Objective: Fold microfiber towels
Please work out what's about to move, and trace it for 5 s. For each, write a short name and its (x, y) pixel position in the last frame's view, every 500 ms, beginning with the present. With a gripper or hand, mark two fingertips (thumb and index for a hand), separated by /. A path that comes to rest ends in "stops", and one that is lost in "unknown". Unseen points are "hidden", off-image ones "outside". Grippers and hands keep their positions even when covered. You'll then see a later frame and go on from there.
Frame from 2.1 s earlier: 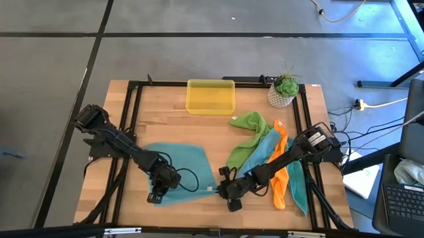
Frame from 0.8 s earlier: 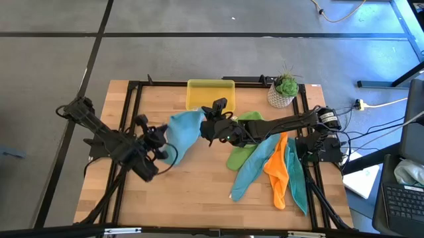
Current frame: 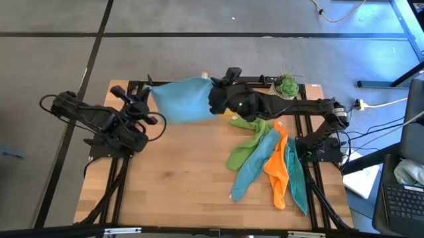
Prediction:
light blue microfiber towel: (184, 100) (187, 126) (189, 158) (189, 161) (189, 160) (189, 158) stops
robot's left gripper: (150, 88)/(150, 88) (161, 129)/(161, 129) (160, 177)/(160, 177) (163, 180)/(163, 180) (158, 153)/(158, 153) (159, 147)/(159, 147) (158, 144)/(159, 147) (159, 144)/(161, 148) (158, 156)/(160, 159) (166, 157)/(168, 160) (167, 159)/(169, 162)
robot's right gripper: (209, 82)/(210, 82) (214, 139)/(214, 139) (222, 184)/(222, 184) (220, 182)/(220, 182) (213, 147)/(213, 147) (213, 141)/(213, 140) (212, 139)/(213, 135) (213, 146)/(213, 142) (210, 133)/(212, 127) (204, 136)/(205, 130) (207, 139)/(208, 134)

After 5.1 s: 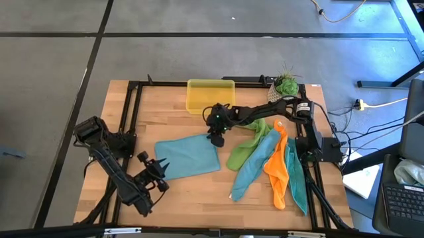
light blue microfiber towel: (188, 156) (189, 156) (189, 155) (190, 155) (190, 155) (190, 155) (190, 155) (194, 153) (197, 150) stops
robot's right gripper: (207, 140)/(208, 135) (209, 137)/(209, 136) (215, 136)/(215, 134) (214, 135)/(214, 133) (215, 134)/(215, 133) (213, 138)/(214, 130) (214, 134)/(214, 133) (219, 131)/(219, 131) (223, 132)/(223, 131) (227, 132)/(228, 129) (219, 152)/(219, 145)

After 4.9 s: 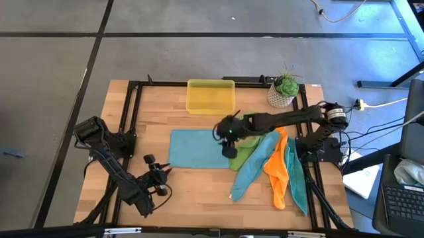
light blue microfiber towel: (199, 149) (199, 149) (199, 149) (198, 150) (198, 150) (198, 150) (198, 150) (198, 151) (200, 155) (202, 157) (203, 160)
robot's left gripper: (170, 164)/(171, 168) (171, 164)/(171, 168) (172, 164)/(172, 168) (171, 167)/(171, 170) (179, 176)/(179, 176) (169, 170)/(169, 174) (171, 165)/(170, 173) (169, 168)/(169, 172) (178, 177)/(178, 177) (182, 184)/(182, 184) (186, 188)/(186, 188)
robot's right gripper: (219, 146)/(220, 138) (219, 165)/(219, 158) (221, 172)/(220, 165) (217, 175)/(216, 168) (216, 184)/(215, 177) (210, 192)/(209, 184) (207, 191)/(205, 181) (206, 190)/(205, 181) (201, 195)/(199, 185) (190, 191)/(189, 182) (188, 191)/(187, 182)

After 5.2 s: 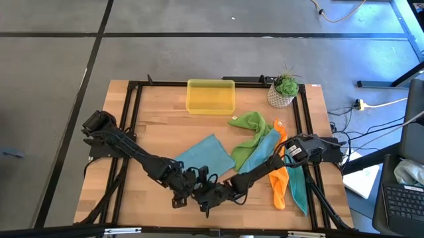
light blue microfiber towel: (204, 161) (204, 161) (204, 161) (204, 161) (204, 161) (204, 161) (195, 158) (188, 138) (184, 120) (183, 126) (187, 141)
robot's left gripper: (186, 189)/(186, 189) (187, 188)/(187, 189) (178, 182)/(177, 187) (172, 176)/(172, 184) (177, 178)/(177, 187) (177, 178)/(177, 182) (162, 166)/(162, 166) (169, 135)/(169, 135) (160, 104)/(160, 104) (158, 105)/(158, 105) (171, 159)/(171, 159)
robot's right gripper: (189, 190)/(188, 181) (189, 188)/(189, 188) (195, 183)/(195, 183) (197, 184)/(197, 184) (197, 184)/(197, 184) (198, 182)/(198, 182) (193, 173)/(193, 173) (193, 131)/(193, 131) (195, 110)/(195, 110) (192, 110)/(192, 110) (201, 161)/(201, 161)

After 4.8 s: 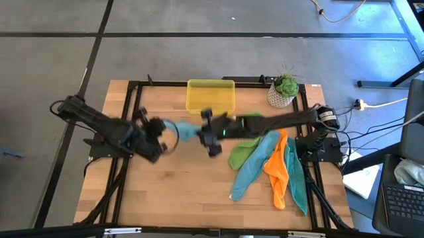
light blue microfiber towel: (182, 130) (195, 158) (203, 175) (202, 172) (204, 169) (204, 169) (204, 169) (204, 169) (204, 170) (205, 132) (207, 84)
robot's left gripper: (164, 126)/(164, 126) (178, 203)/(178, 203) (181, 171)/(181, 171) (182, 160)/(182, 161) (183, 156)/(184, 160) (183, 161)/(184, 164) (182, 170)/(183, 173) (180, 173)/(181, 176) (178, 177)/(179, 180) (176, 179)/(177, 183) (175, 180)/(176, 184)
robot's right gripper: (194, 137)/(194, 137) (211, 189)/(211, 188) (215, 171)/(215, 170) (217, 164)/(217, 163) (218, 164)/(219, 159) (222, 166)/(224, 155) (214, 191)/(212, 180) (209, 185)/(207, 173) (209, 179)/(209, 179) (204, 135)/(204, 135) (205, 79)/(205, 78)

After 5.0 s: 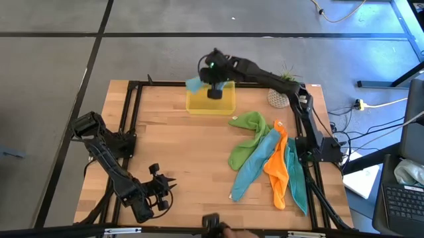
light blue microfiber towel: (207, 84) (213, 101) (210, 100) (210, 99) (210, 99) (209, 99) (209, 99) (210, 99) (213, 99) stops
human hand: (223, 235)/(225, 228) (223, 234)/(224, 224) (219, 234)/(220, 223) (231, 230)/(235, 218) (235, 230)/(239, 218) (236, 229)/(240, 217) (236, 235)/(238, 226) (241, 232)/(244, 222) (241, 229)/(246, 217) (239, 229)/(243, 218) outside
robot's right gripper: (205, 79)/(205, 78) (213, 108)/(213, 106) (205, 102)/(205, 95) (220, 99)/(221, 91) (221, 107)/(222, 104) (225, 96)/(225, 94) (216, 103)/(217, 102) (224, 106)/(224, 106) (228, 98)/(229, 98) (221, 95)/(221, 94) (237, 120)/(237, 117)

